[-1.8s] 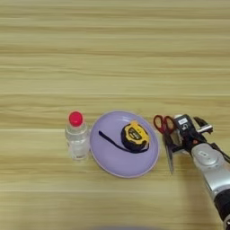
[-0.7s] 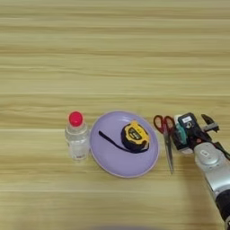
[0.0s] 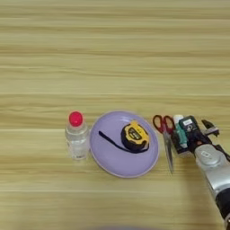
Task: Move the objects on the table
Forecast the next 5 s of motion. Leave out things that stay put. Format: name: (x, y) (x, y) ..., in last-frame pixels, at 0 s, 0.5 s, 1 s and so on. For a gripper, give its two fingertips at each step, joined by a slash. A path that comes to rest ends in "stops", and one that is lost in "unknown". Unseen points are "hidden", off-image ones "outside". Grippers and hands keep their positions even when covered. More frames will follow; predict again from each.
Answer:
green and white glue stick: (182, 134) (179, 134) (177, 133) (179, 133) (174, 121) (167, 111) (149, 117) (130, 123) (124, 136) (125, 147) (128, 149)
black robot gripper: (172, 133)/(202, 120) (168, 132)/(198, 128) (169, 132)/(187, 130) (174, 132)/(184, 131) (168, 119)/(180, 118) (160, 111)/(173, 108) (141, 117)/(154, 113) (122, 124)/(136, 119) (117, 138)/(130, 132) (118, 151)/(131, 144) (122, 154)/(134, 147)

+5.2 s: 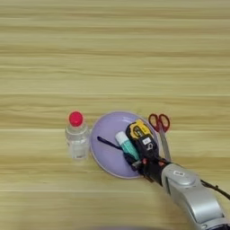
purple plate: (125, 144) (125, 144) (127, 143) (128, 140) stops
yellow and black tape measure: (139, 135) (140, 135) (141, 132) (140, 130) stops
black robot gripper: (124, 153)/(136, 147) (124, 153)/(137, 147) (121, 151)/(142, 140) (114, 147)/(144, 131) (116, 133)/(149, 119) (145, 107)/(176, 98) (165, 115)/(196, 104) (170, 126)/(199, 112) (164, 133)/(190, 117) (163, 139)/(190, 121) (161, 139)/(187, 121)

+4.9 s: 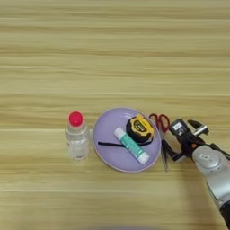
green and white glue stick: (132, 146) (126, 144) (125, 143) stops
red-handled scissors: (161, 137) (160, 137) (160, 137) (160, 137) (163, 137) (165, 137) (167, 136) (168, 134) (169, 132) (170, 131) (171, 131)
purple plate: (127, 139) (123, 137) (122, 137) stops
black robot gripper: (162, 139)/(188, 120) (157, 140)/(181, 121) (156, 140)/(181, 121) (154, 143)/(178, 123) (158, 142)/(182, 121) (159, 140)/(184, 120) (159, 138)/(184, 118) (159, 133)/(183, 113) (158, 128)/(181, 108) (164, 129)/(187, 109) (162, 111)/(192, 96)

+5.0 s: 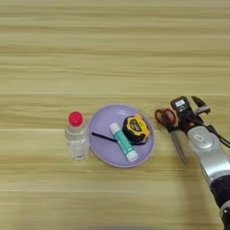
black robot gripper: (162, 111)/(192, 96) (151, 112)/(181, 98) (140, 116)/(171, 101) (130, 138)/(162, 122) (121, 150)/(153, 132) (118, 154)/(148, 136) (116, 158)/(145, 139) (115, 157)/(143, 138) (114, 156)/(141, 137) (113, 156)/(141, 137) (119, 155)/(139, 142)

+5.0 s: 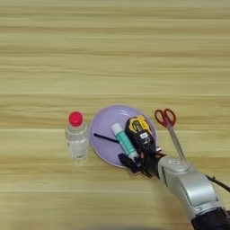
green and white glue stick: (125, 143) (125, 143) (125, 143) (125, 141) (124, 135) (132, 118) (161, 108) (181, 108) (185, 114) (186, 121) (187, 125)
black robot gripper: (119, 155)/(139, 142) (123, 154)/(136, 147) (123, 153)/(135, 147) (123, 152)/(135, 145) (123, 146)/(135, 139) (127, 130)/(141, 124) (157, 117)/(169, 112) (176, 117)/(188, 114) (181, 123)/(193, 120) (183, 130)/(194, 127) (182, 134)/(195, 130)

